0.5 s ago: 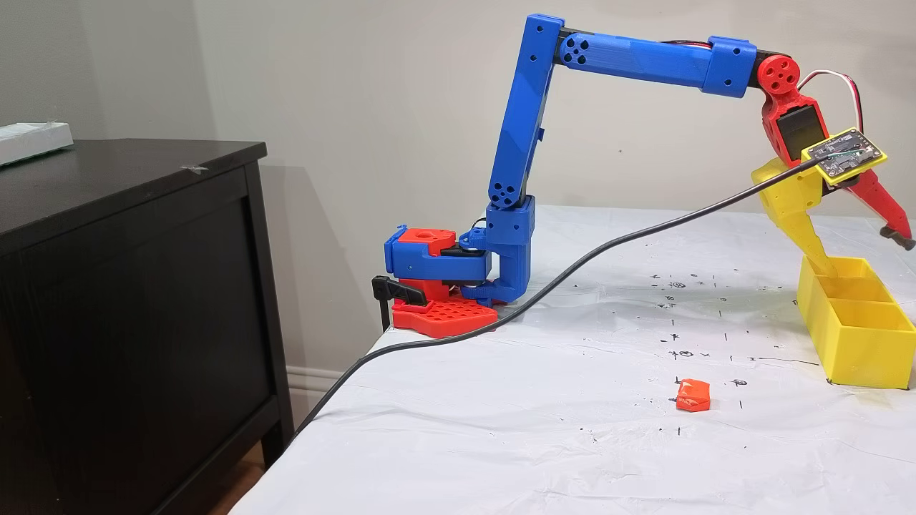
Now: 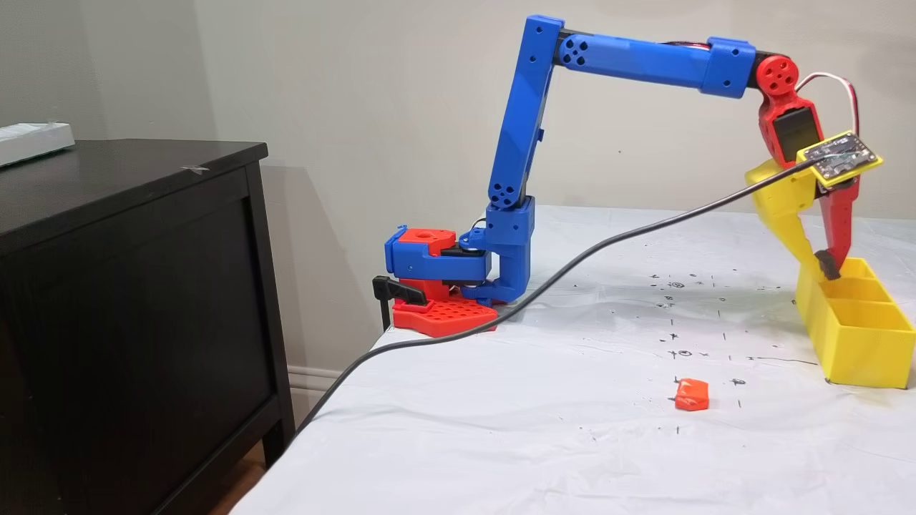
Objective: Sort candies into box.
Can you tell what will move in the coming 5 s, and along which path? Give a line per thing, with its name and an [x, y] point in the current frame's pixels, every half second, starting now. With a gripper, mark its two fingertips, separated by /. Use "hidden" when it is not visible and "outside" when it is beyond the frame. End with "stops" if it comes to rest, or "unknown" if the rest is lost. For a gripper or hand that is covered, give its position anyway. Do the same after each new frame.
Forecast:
orange wrapped candy: [693, 395] [693, 395] [693, 395] [693, 395] [693, 395] [693, 395] [693, 391] [697, 374] [701, 357] [759, 299] [812, 266]
yellow and red gripper: [824, 282]/[834, 278] [765, 305]/[795, 306] [707, 328]/[755, 334] [670, 348]/[737, 357] [673, 372]/[751, 382] [672, 390]/[756, 400] [668, 393]/[746, 401] [676, 376]/[734, 382] [683, 359]/[722, 364] [741, 301]/[777, 301] [797, 271]/[830, 268]

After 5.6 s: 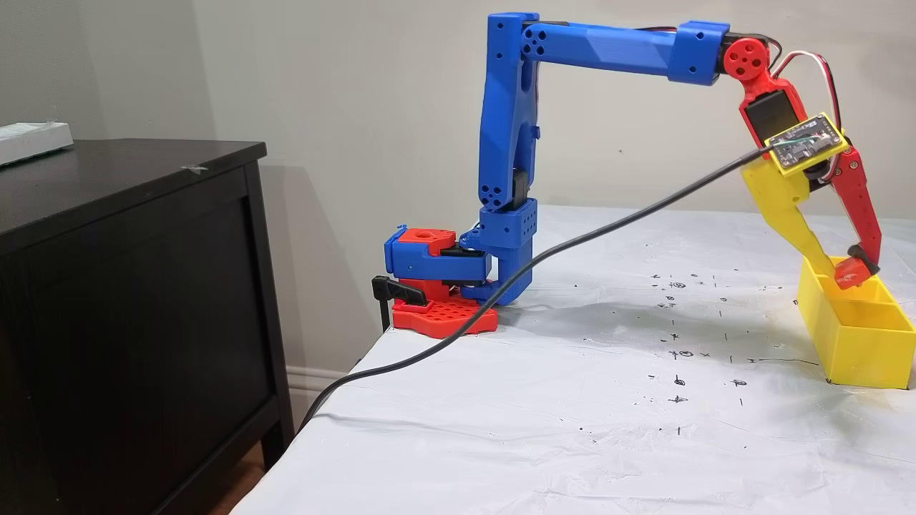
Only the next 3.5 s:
orange wrapped candy: [852, 272] [866, 288] hidden hidden hidden hidden hidden hidden
yellow and red gripper: [834, 276]/[872, 273] [849, 290]/[886, 289] [847, 289]/[878, 286] [845, 288]/[870, 282] [778, 262]/[791, 258] [694, 282]/[700, 279] [663, 299]/[669, 295] [668, 289]/[674, 286]

